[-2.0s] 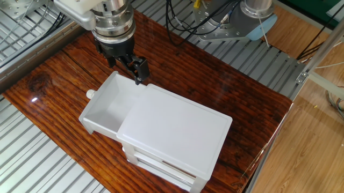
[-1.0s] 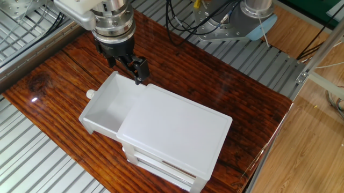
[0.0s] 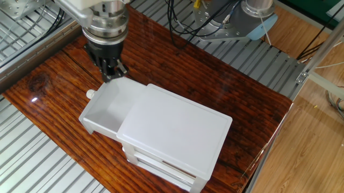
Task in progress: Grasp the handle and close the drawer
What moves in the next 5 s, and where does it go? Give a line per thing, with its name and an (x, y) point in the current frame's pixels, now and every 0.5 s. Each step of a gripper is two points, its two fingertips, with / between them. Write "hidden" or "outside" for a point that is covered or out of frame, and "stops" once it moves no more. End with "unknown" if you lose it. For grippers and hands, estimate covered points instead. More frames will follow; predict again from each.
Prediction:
gripper: (107, 78)/(107, 77) (97, 73)/(97, 73) (83, 71)/(83, 70) (77, 73)/(71, 73) (83, 69)/(70, 75) (88, 67)/(76, 79) (93, 67)/(77, 83) (95, 65)/(76, 81) (97, 67)/(77, 83) (99, 75)/(80, 89) (101, 80)/(82, 94)

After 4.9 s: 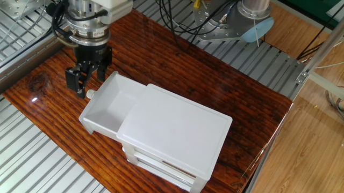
gripper: (101, 79)/(82, 93) (102, 84)/(84, 97) (102, 88)/(84, 101) (101, 90)/(86, 102) (100, 93)/(87, 103) (100, 94)/(88, 102) (99, 94)/(88, 102) (98, 95)/(89, 102) (98, 95)/(90, 101) (101, 94)/(91, 101) (103, 94)/(94, 101)

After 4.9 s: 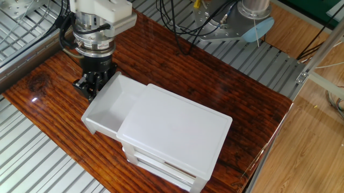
white plastic drawer with knob: (138, 118) (142, 120) (145, 121) (149, 123) (154, 125) (160, 128) (165, 131) (170, 133) (173, 134) stops
gripper: (103, 94)/(93, 101) (107, 95)/(97, 102) (110, 96)/(100, 103) (113, 98)/(102, 104) (116, 99)/(105, 106) (119, 102)/(109, 108) (124, 104)/(113, 111) (128, 105)/(117, 112) (131, 107)/(121, 113) (133, 106)/(119, 114) (121, 102)/(105, 111)

